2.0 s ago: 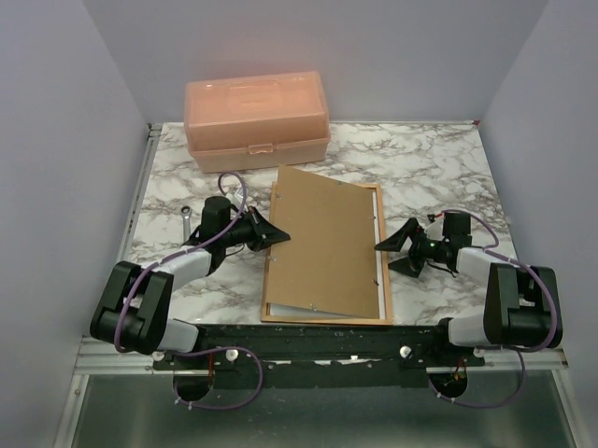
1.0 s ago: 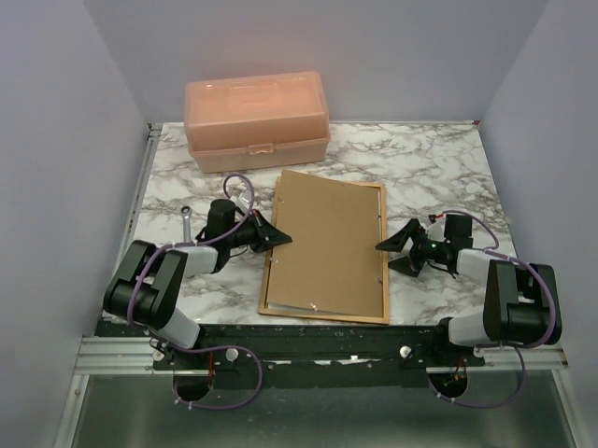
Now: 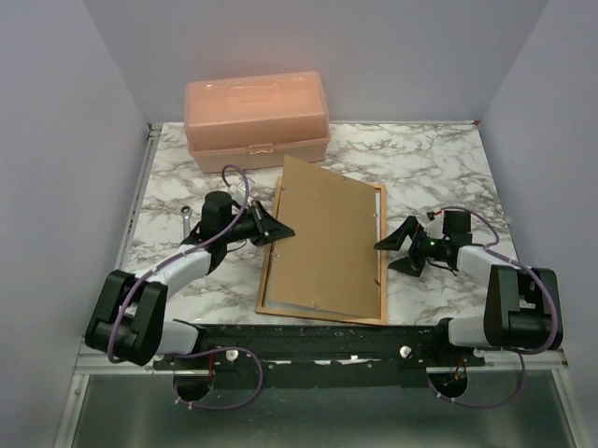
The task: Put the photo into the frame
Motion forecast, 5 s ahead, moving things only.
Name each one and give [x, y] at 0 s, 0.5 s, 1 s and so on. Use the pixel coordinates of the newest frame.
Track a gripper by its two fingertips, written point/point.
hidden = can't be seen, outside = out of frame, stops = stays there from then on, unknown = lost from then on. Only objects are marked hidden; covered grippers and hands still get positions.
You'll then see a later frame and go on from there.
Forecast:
brown backing board: [324, 241] [313, 232] [320, 228] [326, 223] [332, 217] [334, 214] [332, 217] [321, 226] [315, 212] [313, 207] [311, 209]
robot's left gripper: [293, 231]/[293, 230] [280, 226]/[280, 225] [283, 217]/[284, 217] [284, 217]/[284, 217] [284, 210]/[284, 209] [291, 206]/[293, 205] [292, 214]/[293, 214] [281, 220]/[282, 220] [262, 205]/[262, 205] [263, 211]/[263, 211] [266, 216]/[266, 216]
robot's right gripper: [377, 246]/[389, 264] [381, 227]/[393, 243] [379, 226]/[383, 240] [379, 221]/[376, 227] [378, 225]/[378, 225] [379, 226]/[379, 226] [377, 225]/[377, 225] [377, 213]/[384, 222] [393, 195]/[408, 205] [387, 200]/[400, 214] [371, 186]/[388, 200]

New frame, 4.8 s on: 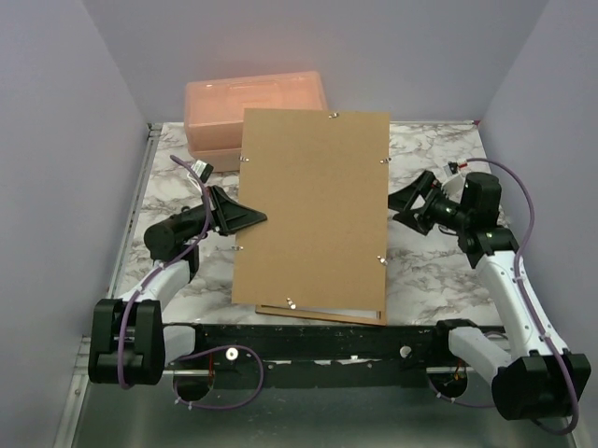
brown backing board: [313, 209] [309, 210] [307, 222] [308, 231] [309, 234] [309, 236] [310, 237] [308, 242] [309, 242] [310, 241] [314, 239]
robot's left gripper: [264, 211]/[264, 211] [266, 216]/[265, 215] [269, 224]/[269, 223] [270, 231]/[270, 230] [270, 232]/[270, 231] [272, 233]/[272, 233] [272, 235]/[272, 234] [272, 239]/[272, 239] [272, 237]/[272, 237] [273, 231]/[273, 231] [280, 231]/[280, 231]
robot's right gripper: [380, 200]/[394, 216] [365, 173]/[388, 187] [372, 190]/[399, 201] [372, 197]/[398, 208] [366, 185]/[391, 194] [366, 174]/[392, 181] [377, 210]/[405, 218] [369, 244]/[398, 249] [368, 264]/[398, 270] [379, 252]/[409, 263] [384, 245]/[408, 259]

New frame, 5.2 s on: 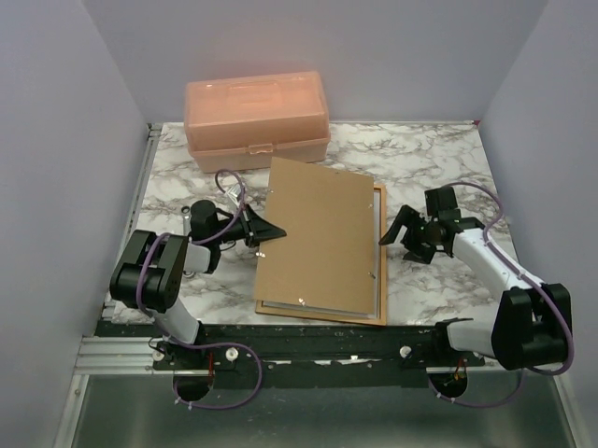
brown backing board: [317, 238] [321, 242] [323, 242] [325, 242] stops
robot's left gripper: [285, 230]/[285, 230] [290, 233]/[290, 233] [294, 232]/[294, 232] [296, 233]/[296, 233] [296, 235]/[296, 235] [293, 231]/[293, 231] [296, 235]/[296, 234] [296, 236]/[296, 236] [296, 248]/[299, 245] [302, 238]/[302, 238] [301, 240]/[302, 239]
robot's right gripper: [382, 242]/[404, 256] [379, 243]/[400, 257] [374, 248]/[394, 263] stops

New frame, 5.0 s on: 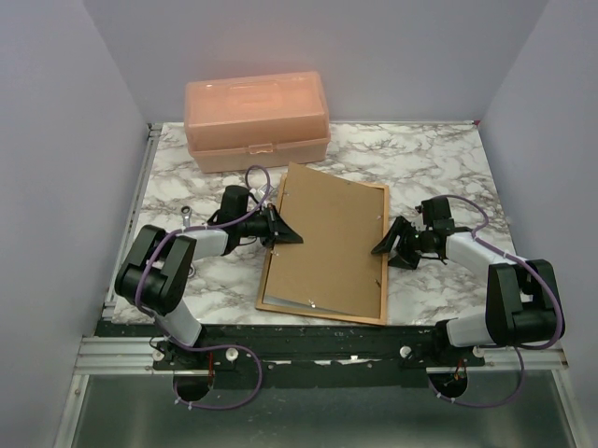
robot's left gripper: [301, 240]/[302, 239] [301, 242]/[302, 241] [293, 255]/[307, 250] [289, 255]/[310, 251] [280, 253]/[308, 253] [263, 249]/[294, 251] [253, 248]/[284, 250] [248, 264]/[276, 258] [261, 267]/[278, 261] [269, 271]/[284, 265] [260, 285]/[281, 280]
robot's right gripper: [374, 251]/[389, 263] [374, 251]/[389, 263] [377, 253]/[389, 262] [382, 257]/[387, 260] [382, 258]/[387, 260] [381, 255]/[386, 258] [381, 254]/[386, 257] [374, 238]/[399, 251] [369, 235]/[395, 248] [340, 254]/[365, 260] [314, 288]/[337, 288]

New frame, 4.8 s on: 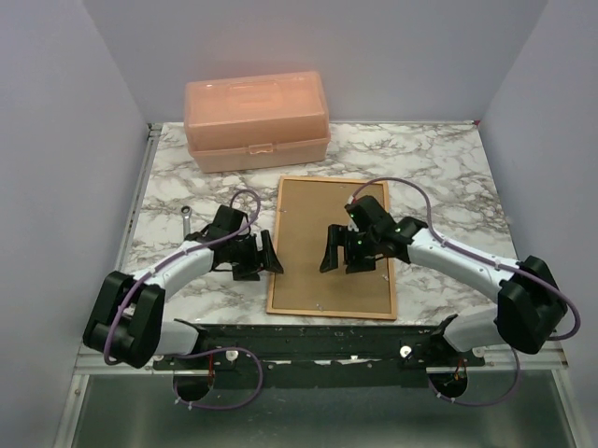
robot's left gripper: [261, 277]/[282, 270] [264, 290]/[281, 285] [269, 290]/[281, 287] [266, 283]/[290, 277] [264, 233]/[276, 229] [262, 229]/[274, 225] [271, 229]/[283, 226] [278, 232]/[290, 229] [266, 244]/[294, 239] [254, 259]/[271, 254] [258, 260]/[268, 256]
robot's right gripper: [322, 269]/[346, 271] [310, 303]/[334, 301] [318, 298]/[339, 294] [333, 263]/[359, 266] [386, 228]/[408, 243] [379, 230]/[400, 243] [374, 228]/[395, 241] [370, 229]/[390, 240] [364, 235]/[388, 245] [330, 228]/[355, 231] [268, 263]/[285, 262]

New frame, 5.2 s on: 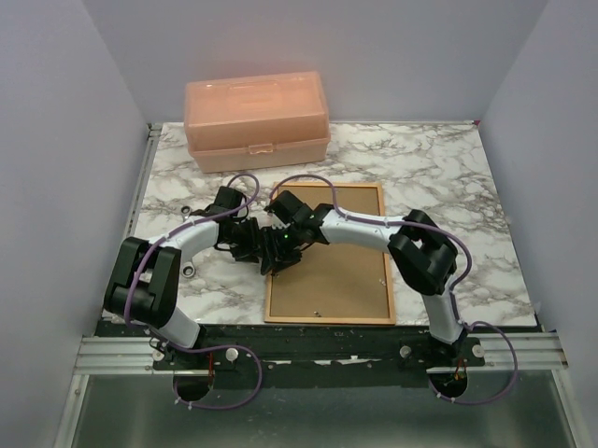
robot's right gripper: [263, 271]/[274, 270] [263, 274]/[271, 274] [263, 273]/[283, 270] [261, 274]/[281, 271] [260, 275]/[279, 272] [248, 278]/[269, 273] [242, 286]/[261, 278] [245, 289]/[261, 280] [253, 295]/[257, 292] [260, 262]/[273, 259] [260, 208]/[281, 205]

